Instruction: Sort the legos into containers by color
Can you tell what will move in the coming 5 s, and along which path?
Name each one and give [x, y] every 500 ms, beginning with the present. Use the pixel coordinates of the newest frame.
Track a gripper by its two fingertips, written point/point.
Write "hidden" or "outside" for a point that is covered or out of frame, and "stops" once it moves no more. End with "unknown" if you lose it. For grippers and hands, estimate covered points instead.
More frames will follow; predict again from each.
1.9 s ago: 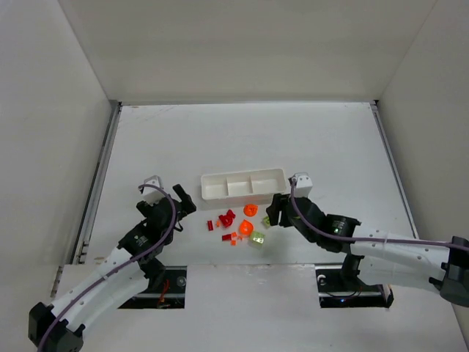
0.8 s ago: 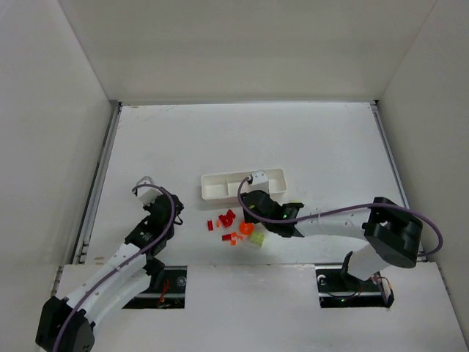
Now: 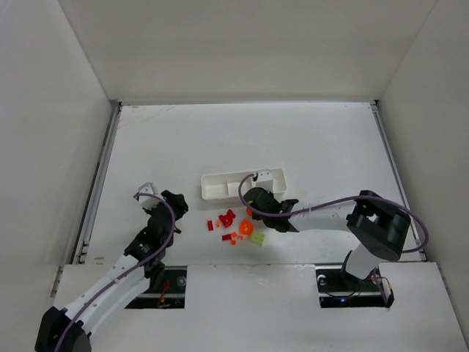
orange round lego: [252, 211] [235, 192] [213, 190] [214, 194] stops
robot's right gripper: [256, 206]/[256, 206] [238, 188]/[239, 188] [215, 185]/[218, 184] [234, 190]/[236, 189] [252, 223]/[263, 218] [230, 221]/[239, 216] [224, 224]/[229, 221] [223, 218]/[224, 217] [225, 212]/[234, 208] [231, 213]/[236, 211] [232, 209]/[233, 209]

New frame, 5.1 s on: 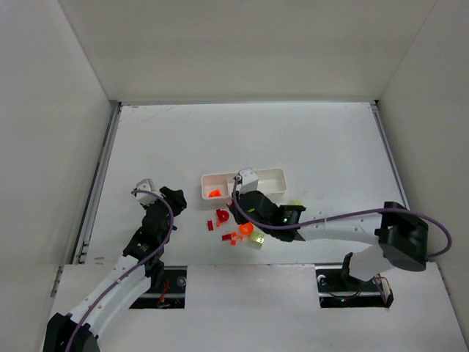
red wedge lego: [229, 205] hidden [243, 188] [243, 188] [243, 188] hidden hidden [243, 188] stops
lime green lego brick: [257, 238] [257, 238] [257, 238] hidden hidden hidden [241, 183] [230, 174] [221, 173] [219, 174] [231, 173]
lime green lego brick: [256, 241] [256, 241] [256, 241] hidden hidden hidden [237, 184] [226, 175] [217, 174] [215, 175] [206, 176]
robot's left gripper: [169, 196]/[180, 190] [171, 196]/[182, 191] [172, 196]/[182, 191] [175, 196]/[185, 192] [177, 198]/[187, 194] [177, 199]/[187, 194] [197, 185]/[207, 182] [214, 183]/[221, 180] [211, 178]/[215, 174] [210, 174]/[212, 172] [205, 177]/[206, 175]
robot's right gripper: [231, 206]/[232, 206] [244, 187]/[246, 187] [249, 192]/[254, 190] [252, 244]/[267, 235] [252, 242]/[267, 231] [253, 238]/[259, 233] [248, 190]/[255, 189] [229, 169]/[232, 171] [219, 171]/[220, 174] [216, 172]/[217, 175] [225, 175]/[225, 178]

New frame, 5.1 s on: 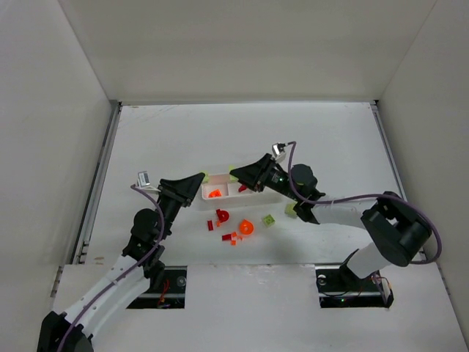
lime green lego brick: [233, 173] [256, 172] hidden hidden [276, 188] [276, 188] [276, 188] hidden hidden [276, 188] [276, 188]
lime green lego brick: [204, 177] [221, 180] [246, 180] hidden hidden hidden [259, 188] stops
lime green lego brick: [268, 221] [268, 221] [268, 221] [268, 221] [268, 221] [268, 221] [268, 221] hidden hidden [268, 183] [268, 183]
robot's left gripper: [201, 175]/[203, 173] [216, 179]/[219, 176] [240, 177]/[246, 176] [251, 172]/[258, 172] [268, 176]/[276, 177] [262, 176]/[276, 179] [219, 174]/[233, 174] [189, 190]/[202, 186] [188, 196]/[200, 193] [207, 209]/[216, 209] [234, 220]/[244, 224]
robot's right gripper: [230, 173]/[231, 176] [254, 171]/[257, 173] [268, 177]/[275, 178] [271, 173]/[283, 175] [290, 171]/[299, 174] [291, 170]/[299, 173] [262, 207]/[278, 207] [261, 218]/[267, 217] [260, 201]/[268, 200] [264, 176]/[274, 175] [264, 171]/[277, 172]

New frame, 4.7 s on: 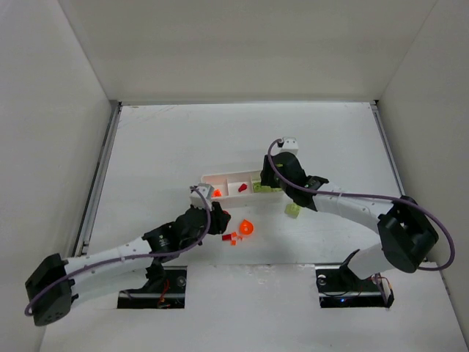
orange round lego: [246, 227] [246, 227] [249, 227] [240, 203] [233, 204] [229, 211] [230, 211] [234, 211] [240, 210] [223, 192] [211, 187]
robot's left gripper: [220, 213]/[229, 215] [236, 223]/[245, 227] [242, 225]/[246, 226] [242, 202]/[244, 202] [210, 179]/[213, 178] [227, 206]/[237, 208] [221, 210]/[229, 210] [223, 209]/[228, 209] [231, 208]/[234, 208] [224, 188]/[226, 188] [205, 185]/[208, 184]
robot's right gripper: [262, 174]/[274, 173] [267, 173]/[279, 173] [266, 174]/[278, 175] [269, 173]/[280, 174] [269, 172]/[281, 173] [268, 174]/[280, 175] [267, 175]/[280, 176] [266, 176]/[278, 177] [265, 176]/[277, 176] [271, 171]/[282, 172] [285, 178]/[298, 181]

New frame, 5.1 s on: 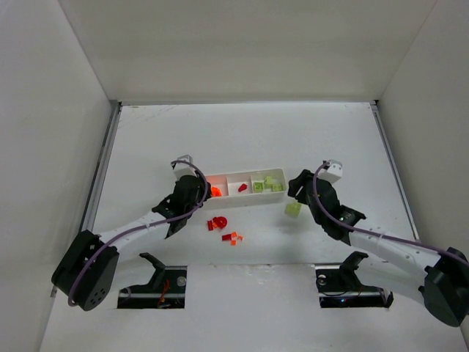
lime green lego brick: [293, 209] [288, 210] hidden hidden hidden [272, 182] [258, 181] [252, 179] [249, 181] [250, 184] [258, 177]
lime green lego brick: [292, 211] [286, 212] hidden hidden hidden [268, 183] [253, 183] [247, 182] [246, 185] [246, 188] [250, 197]
robot's left gripper: [203, 185]/[209, 183] [204, 179]/[215, 177] [206, 182]/[218, 181] [209, 182]/[220, 181] [210, 184]/[221, 183] [217, 180]/[232, 182] [234, 183]/[250, 192] [237, 184]/[252, 191] [241, 182]/[254, 191] [244, 185]/[253, 191] [251, 195]/[258, 202]
robot's right gripper: [290, 181]/[303, 186] [295, 203]/[309, 208] [285, 206]/[299, 209] [280, 210]/[295, 211] [284, 208]/[292, 208] [275, 191]/[283, 192] [254, 183]/[259, 185] [249, 178]/[253, 181] [248, 181]/[250, 184] [248, 185]/[249, 189] [258, 179]/[258, 183]

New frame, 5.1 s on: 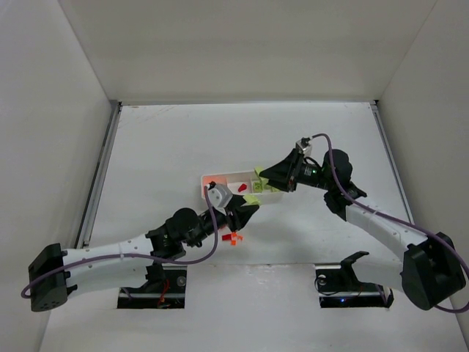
lime green lego brick: [261, 175] [265, 175] [273, 172] [273, 181] stops
lime green lego brick: [251, 200] [244, 189] [252, 180] hidden hidden hidden [266, 181] stops
robot's left gripper: [251, 197]/[258, 204] [243, 187]/[251, 192] [248, 179]/[256, 181] [253, 177]/[261, 178] [261, 177]/[269, 179] [257, 180]/[271, 183] [245, 164]/[252, 166] [197, 188]/[205, 187] [187, 195]/[196, 193] stops
robot's right gripper: [260, 175]/[260, 179] [262, 176]/[266, 180] [272, 173]/[278, 176] [273, 172]/[281, 175] [282, 172]/[288, 175] [282, 171]/[290, 174] [274, 177]/[275, 177] [225, 217]/[230, 214] [217, 224]/[224, 219] [216, 223]/[222, 219] [221, 222]/[223, 220]

